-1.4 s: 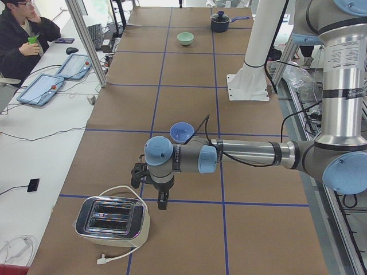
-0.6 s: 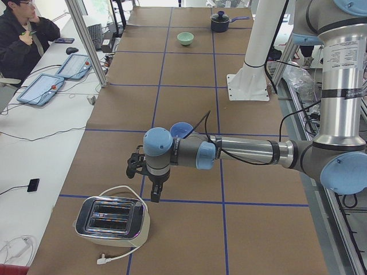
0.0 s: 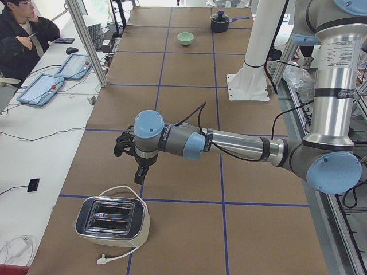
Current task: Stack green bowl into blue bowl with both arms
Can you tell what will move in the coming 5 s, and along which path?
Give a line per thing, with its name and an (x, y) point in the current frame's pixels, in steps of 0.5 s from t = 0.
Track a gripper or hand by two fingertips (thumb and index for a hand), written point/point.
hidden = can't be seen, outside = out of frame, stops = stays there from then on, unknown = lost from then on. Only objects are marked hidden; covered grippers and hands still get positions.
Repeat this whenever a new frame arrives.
blue bowl: hidden hidden (182, 132) (182, 132) (182, 132) (182, 131) (183, 126) (182, 111) (179, 91) (179, 82) (180, 82)
hand on the left: (30, 38)/(32, 42) (45, 40)/(49, 44) (60, 42)/(66, 45) (70, 46)/(76, 48) stops
robot's left gripper: (141, 180)/(149, 161) (150, 158)/(156, 141) (163, 149)/(169, 136) (173, 145)/(178, 134) (176, 142)/(177, 140) (176, 142)/(177, 140) (178, 137)/(178, 137) (175, 114)/(176, 114) (177, 91)/(177, 91) (179, 86)/(179, 86) (181, 86)/(181, 85)

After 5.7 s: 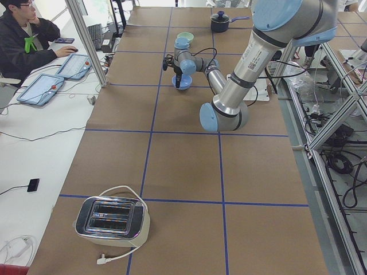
green bowl: (185, 38) (185, 38) (185, 38) (185, 38) (185, 38) (185, 38) (185, 39) (182, 39) (177, 38) (171, 37) (175, 50)
robot's left gripper: (178, 88)/(179, 80) (163, 91)/(168, 80) (139, 133)/(148, 119) (141, 184)/(152, 165) (144, 199)/(156, 179) (147, 204)/(158, 184) (150, 207)/(161, 186) (154, 210)/(164, 188) (156, 210)/(163, 188) (156, 205)/(160, 183) (156, 205)/(161, 182)
robot's right gripper: (178, 9)/(178, 4) (178, 9)/(178, 5) (178, 14)/(178, 10) (178, 25)/(178, 20) (181, 34)/(180, 28) (183, 36)/(182, 32) (184, 36)/(184, 35) (185, 37)/(184, 36) (183, 35)/(182, 35) (174, 35)/(174, 35) (175, 48)/(175, 48)

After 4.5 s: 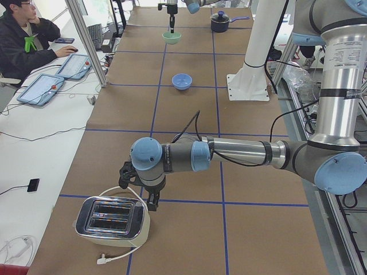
green bowl: (171, 37) (175, 50) (179, 63) (182, 75) (182, 78) stops
robot's right gripper: (174, 35)/(174, 35) (175, 48)/(175, 48) (184, 65)/(184, 64) (185, 70)/(185, 70) (185, 72)/(185, 72) (184, 75)/(184, 74) (184, 75)/(184, 75) (182, 74)/(182, 71) (170, 61)/(173, 56) (160, 38)/(161, 33) (163, 15)/(163, 10)

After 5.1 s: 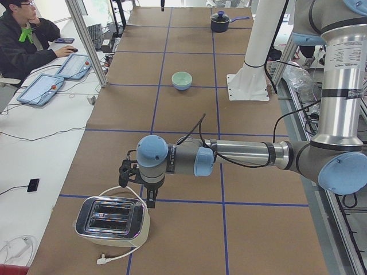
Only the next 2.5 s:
hand on the left: (72, 47)/(77, 49) (72, 47)/(77, 49) (72, 47)/(77, 49) (63, 46)/(68, 48) (50, 44)/(55, 46) (37, 42)/(42, 45)
robot's right gripper: (164, 13)/(165, 8) (177, 7)/(178, 2) (183, 6)/(184, 1) stops

